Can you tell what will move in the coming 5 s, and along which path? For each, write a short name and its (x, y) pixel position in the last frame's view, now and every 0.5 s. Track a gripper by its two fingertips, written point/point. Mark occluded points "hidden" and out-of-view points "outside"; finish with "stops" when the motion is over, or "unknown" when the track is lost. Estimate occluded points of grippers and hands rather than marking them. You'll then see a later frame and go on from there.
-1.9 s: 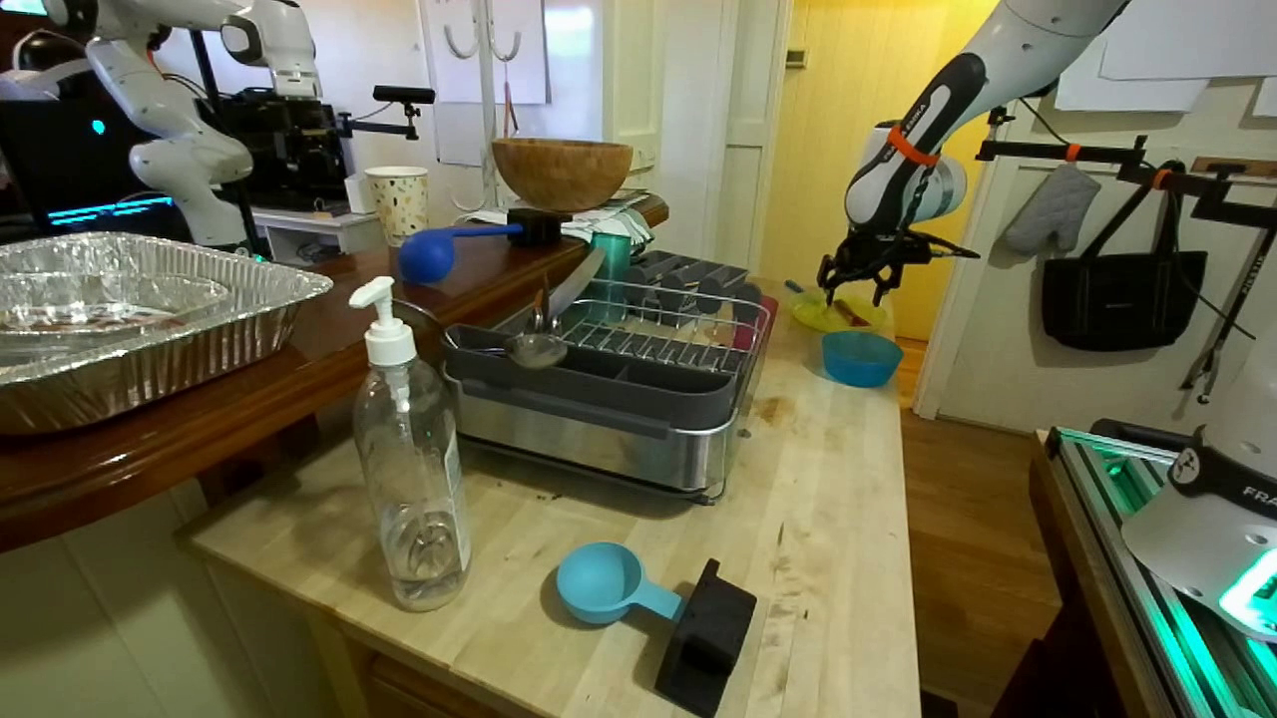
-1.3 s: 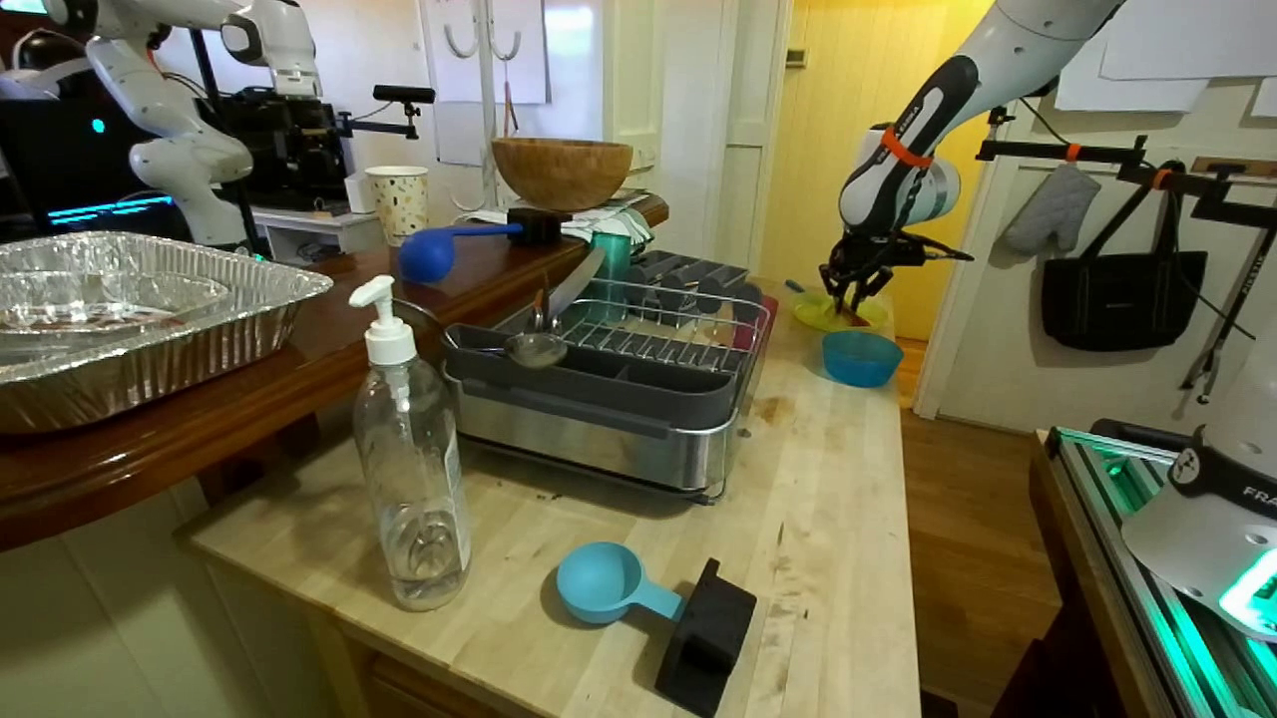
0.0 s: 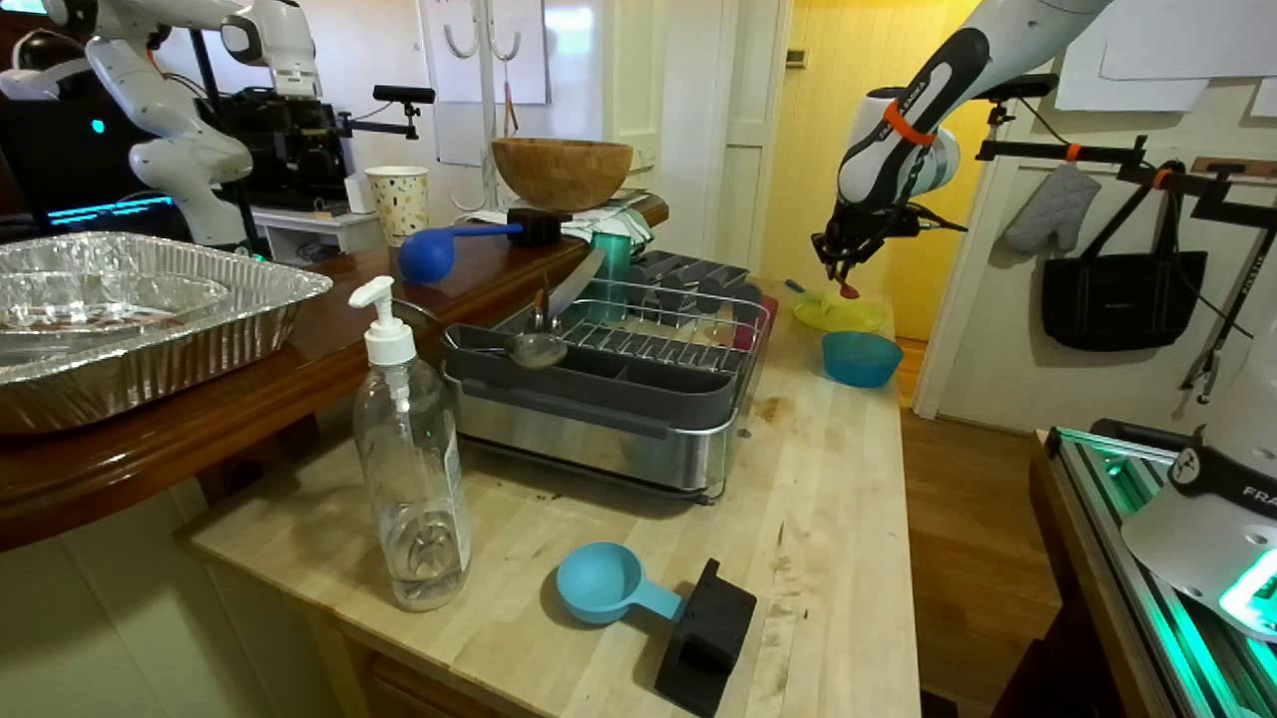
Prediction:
red plastic spoon: (842, 283) (810, 254) (776, 240) (756, 245) (756, 256) (758, 263) (756, 263) (751, 267) (744, 270) (742, 271) (740, 315)
gripper: (841, 278)/(831, 278) (805, 242)/(795, 242) (767, 226)/(758, 226) (747, 229)/(738, 228) (746, 240)/(737, 240) (747, 247)/(738, 247) (746, 248)/(737, 248) (738, 248)/(729, 248) (734, 256)/(725, 256) (736, 254)/(727, 254) (747, 253)/(719, 254)

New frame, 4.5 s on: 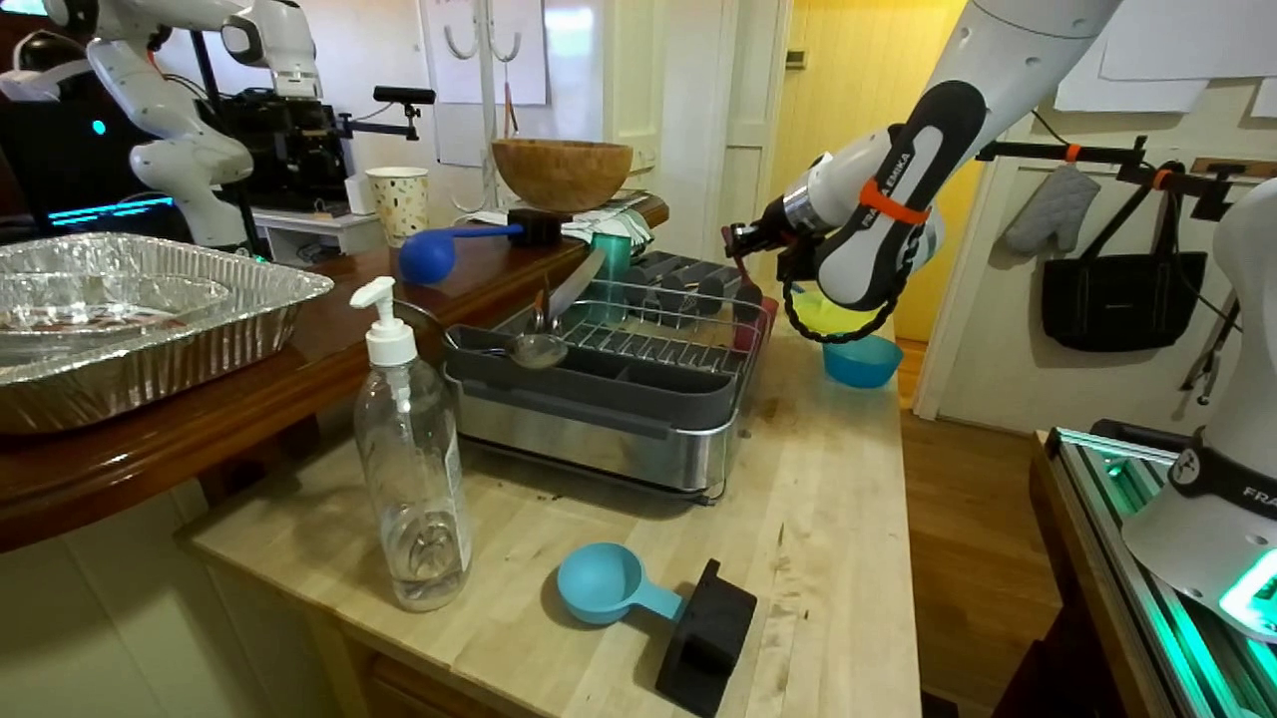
red plastic spoon: (742, 271) (740, 315) stops
gripper: (736, 254)/(727, 254) (748, 253)/(719, 254) (756, 250)/(716, 250) (761, 244)/(720, 243) (770, 250)/(729, 248) (784, 254)/(741, 248) (794, 264)/(750, 258) (792, 270)/(748, 265) (790, 271)/(747, 266) (775, 281)/(732, 277) (791, 270)/(750, 269)

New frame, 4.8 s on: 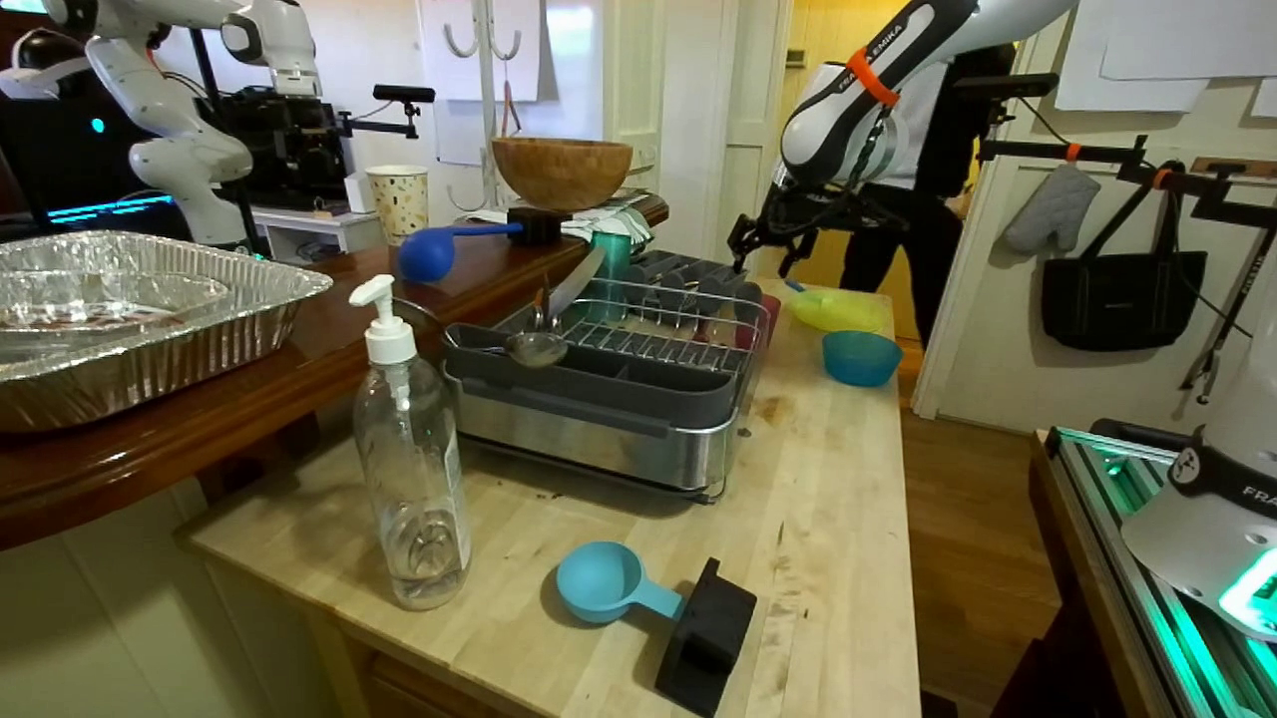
red plastic spoon: (740, 321) (740, 321) (740, 321) (739, 323) (735, 328) (730, 331) (725, 333) stops
pink plastic cup: (756, 323) (756, 323) (756, 323) (757, 323) (760, 324) (758, 326) (757, 328) (751, 329) (736, 331) stops
gripper: (780, 276)/(738, 273) (797, 270)/(759, 271) (796, 279)/(763, 283) (788, 294)/(767, 298) (781, 305)/(779, 306) (785, 304)/(775, 307) (794, 297)/(766, 302) (793, 303)/(763, 302) (776, 315)/(745, 303) (749, 319)/(718, 298) (733, 322)/(710, 304)

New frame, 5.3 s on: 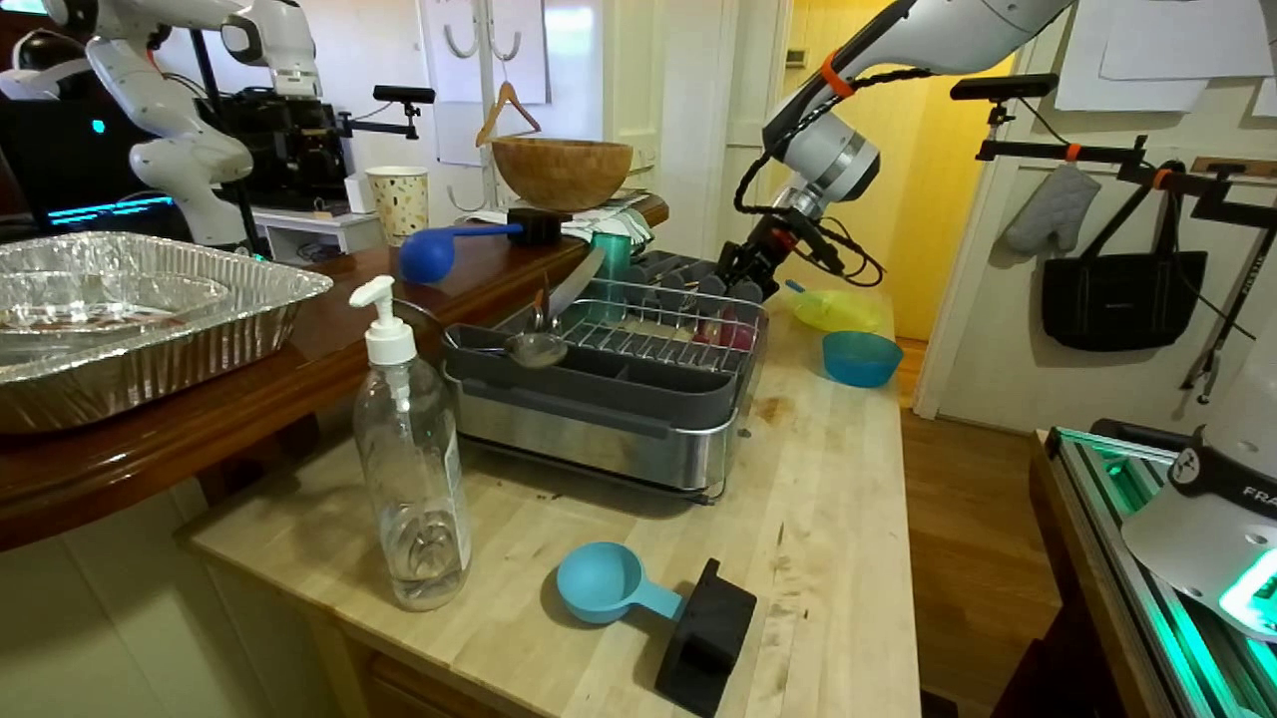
pink plastic cup: (732, 329) (743, 325) (750, 321) (760, 302) (769, 299) (775, 297) (763, 300) (771, 303) stops
gripper: (729, 319)/(715, 308) (732, 309)/(731, 308) (736, 302)/(735, 301) (743, 280)/(742, 280) (751, 276)/(750, 276) (762, 268)/(759, 268) (776, 265)/(752, 267) (783, 260)/(745, 259) (772, 270)/(733, 264) (753, 288)/(711, 276) (746, 295)/(700, 282)

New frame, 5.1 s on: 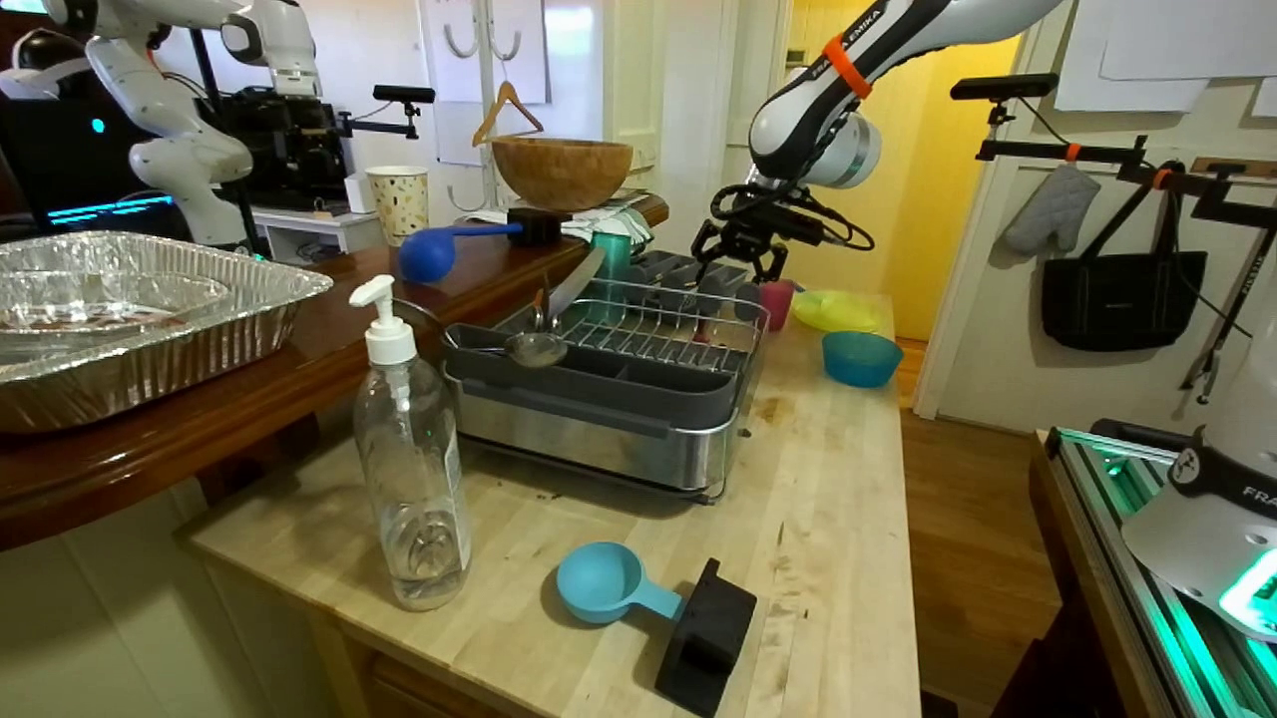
gripper: (746, 298)/(700, 284) (739, 309)/(692, 297) (735, 321)/(688, 312) (730, 331)/(686, 323) (716, 336)/(682, 331) (706, 337)/(695, 335) (717, 334)/(707, 333) (725, 319)/(715, 319) (723, 294)/(714, 294) (721, 308)/(690, 309) (722, 321)/(682, 324)

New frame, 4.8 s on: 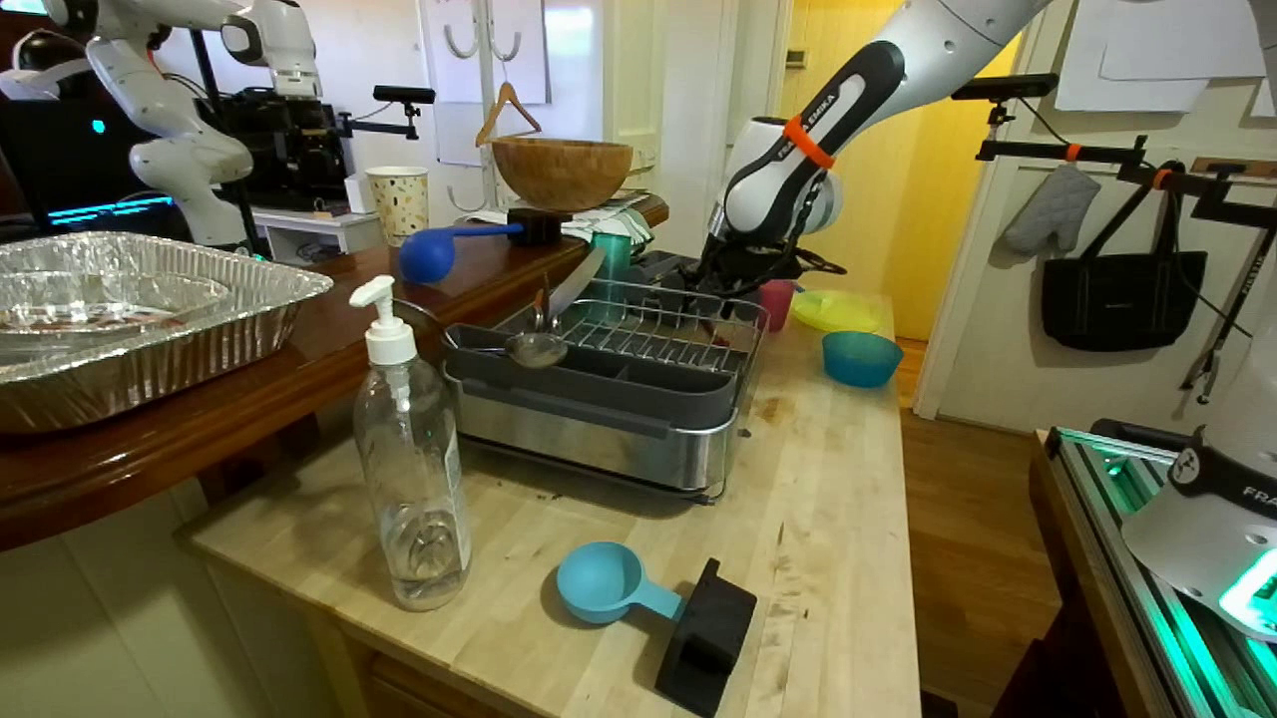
red plastic spoon: (714, 335) (714, 335) (715, 335) (716, 335) (722, 335) (733, 329) (738, 317) (737, 303) (744, 290) (756, 274) (767, 260)
gripper: (722, 318)/(681, 320) (718, 322)/(683, 325) (726, 324)/(685, 326) (720, 328)/(697, 330) (715, 329)/(706, 330) (728, 331)/(720, 333) (738, 323)/(731, 326) (731, 307)/(724, 310) (737, 287)/(729, 289) (747, 263)/(739, 264) (758, 248)/(750, 249)

